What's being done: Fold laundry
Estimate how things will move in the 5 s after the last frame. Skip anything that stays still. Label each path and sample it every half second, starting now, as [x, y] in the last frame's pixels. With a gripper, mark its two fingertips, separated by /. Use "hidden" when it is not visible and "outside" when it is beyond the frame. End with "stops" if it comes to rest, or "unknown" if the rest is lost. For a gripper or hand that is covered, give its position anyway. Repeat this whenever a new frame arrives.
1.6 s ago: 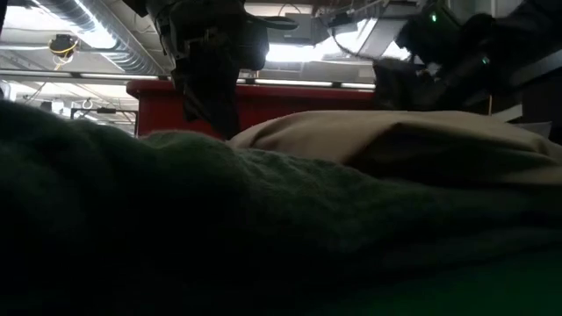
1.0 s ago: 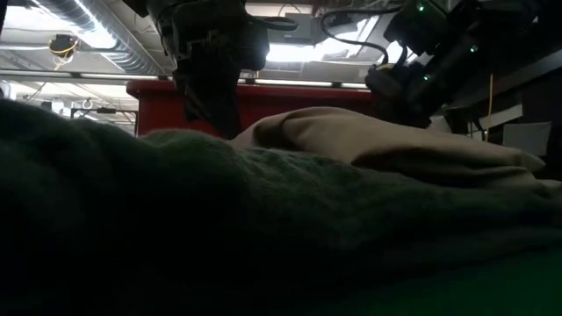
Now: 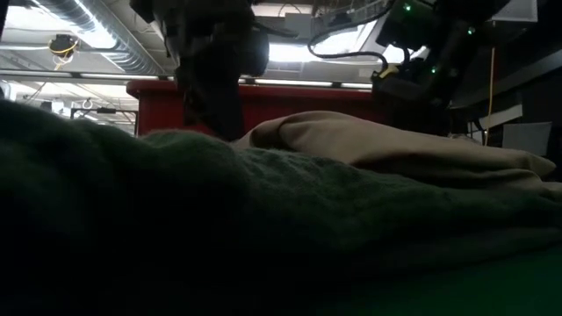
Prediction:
folded tan garment: [399, 162] [399, 162] [399, 162] [397, 162] [397, 162] [396, 162] [392, 163] [387, 160] [366, 143] [335, 140] [305, 152]
folded green garment: [228, 206] [228, 206] [228, 206] [225, 206] [223, 206] [223, 206] [222, 206] [221, 205] [217, 204] [209, 204] [199, 204]
folded dark grey garment: [294, 272] [294, 272] [294, 272] [292, 272] [292, 272] [291, 272] [290, 272] [290, 272] [283, 272] [268, 270] [248, 267]
left gripper: [228, 146]/[241, 144] [162, 133]/[171, 131] [97, 119]/[102, 118] [148, 160]/[183, 115] [179, 178]/[221, 121] [200, 181]/[222, 147] [211, 185]/[225, 164] [216, 178]/[225, 169] [226, 143]/[234, 134] [210, 136]/[219, 126] [174, 157]/[183, 150]
right gripper: [391, 149]/[406, 167] [415, 156]/[431, 178] [439, 162]/[457, 189] [433, 166]/[453, 192] [430, 167]/[452, 193] [428, 168]/[448, 192] [427, 172]/[438, 185] [418, 165]/[427, 173] [405, 133]/[414, 140] [398, 130]/[407, 137] [395, 154]/[404, 160]

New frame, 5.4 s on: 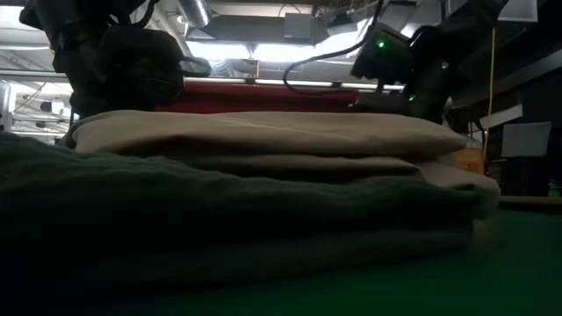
folded tan garment: [281, 162] [270, 162] [272, 162] [242, 159] [236, 136] [265, 82] [269, 37] [240, 90] [217, 140] [214, 152] [220, 163]
folded green garment: [191, 204] [184, 204] [184, 204] [182, 205] [180, 206] [179, 206] [178, 206] hidden hidden hidden hidden
folded dark grey garment: [233, 265] [221, 263] [221, 263] [214, 266] [208, 268] [205, 267] [204, 267] hidden hidden hidden hidden
left gripper: [145, 174]/[154, 169] [143, 174]/[152, 169] [143, 174]/[152, 169] [135, 165]/[144, 160] [130, 134]/[139, 128] [131, 68]/[140, 63] outside [48, 92]/[57, 86] [46, 105]/[55, 99] [42, 127]/[51, 121] [41, 142]/[50, 135]
right gripper: [393, 174]/[402, 179] [362, 174]/[371, 179] [356, 176]/[364, 181] [356, 167]/[364, 172] [357, 136]/[365, 141] [359, 73]/[368, 78] outside [350, 98]/[358, 104] [345, 110]/[354, 115] [337, 127]/[346, 132] [331, 136]/[340, 142]

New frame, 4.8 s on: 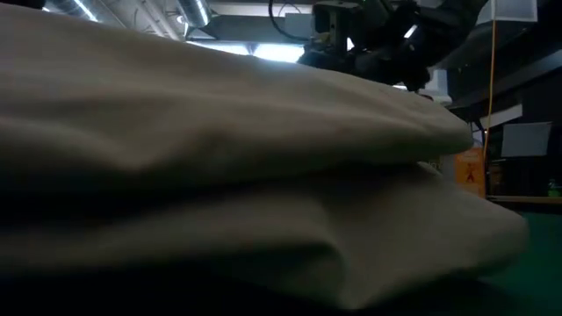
folded tan garment: [220, 162] [222, 165] [220, 166] [213, 164] [244, 173] [256, 179] [267, 176] [286, 168] stops
left gripper: [40, 140]/[48, 133] [44, 145]/[53, 138] [53, 151]/[61, 144] [76, 155]/[85, 148] [98, 151]/[112, 144] [98, 152]/[113, 145] [83, 163]/[98, 156] [127, 155]/[142, 147] [143, 156]/[167, 140] [151, 151]/[179, 134] [158, 145]/[189, 127]
right gripper: [332, 135]/[341, 140] [329, 138]/[338, 143] [326, 142]/[335, 147] [327, 147]/[336, 153] [336, 141]/[349, 148] [319, 146]/[333, 152] [327, 158]/[342, 163] [347, 148]/[364, 155] [358, 138]/[383, 154] [356, 130]/[384, 150] [351, 123]/[382, 145]

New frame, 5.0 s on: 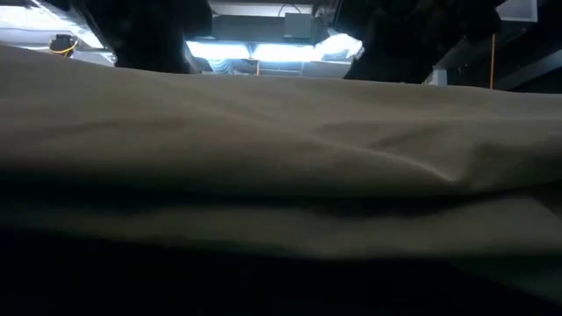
left gripper: [158, 145]/[189, 127] [132, 136]/[169, 114] [114, 140]/[158, 121] [129, 35]/[156, 56] [158, 6]/[165, 6] [146, 11]/[152, 11] [145, 17]/[151, 18] stops
right gripper: [351, 123]/[382, 145] [362, 123]/[393, 145] [362, 125]/[393, 147] [285, 39]/[338, 67] [285, 9]/[321, 26] [283, 50]/[336, 50] [294, 69]/[350, 67] [296, 84]/[350, 83] [306, 107]/[346, 109] [314, 117]/[327, 118] [292, 79]/[299, 81]

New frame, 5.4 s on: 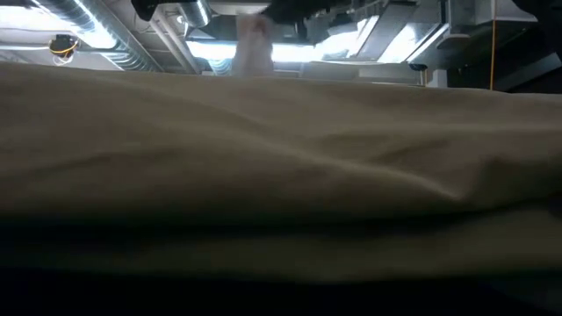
pale pink garment: [253, 81] [250, 38] [253, 16] [249, 19] [236, 18] [229, 17] [248, 14] [248, 24] [237, 39] [239, 39] [254, 37]
left gripper: [142, 19]/[148, 20] [142, 19]/[148, 20] [142, 25]/[148, 25] [146, 28]/[152, 29] [156, 16]/[161, 17] [163, 6]/[168, 7] outside outside outside outside [184, 10]/[189, 11]

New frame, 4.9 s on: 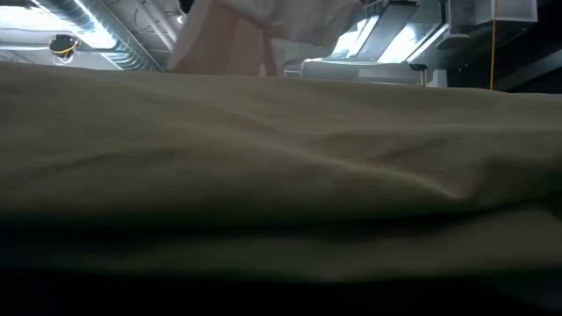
pale pink garment: [255, 37] [253, 37] [241, 40] [238, 43] [237, 44] [240, 45] [246, 49] [247, 49] [238, 41] [240, 39] [200, 41]
right gripper: outside outside [228, 4]/[255, 40] [223, 2]/[228, 23] [221, 0]/[216, 10] [224, 0]/[225, 5] [241, 9]/[241, 13] [261, 12]/[259, 17] outside outside outside

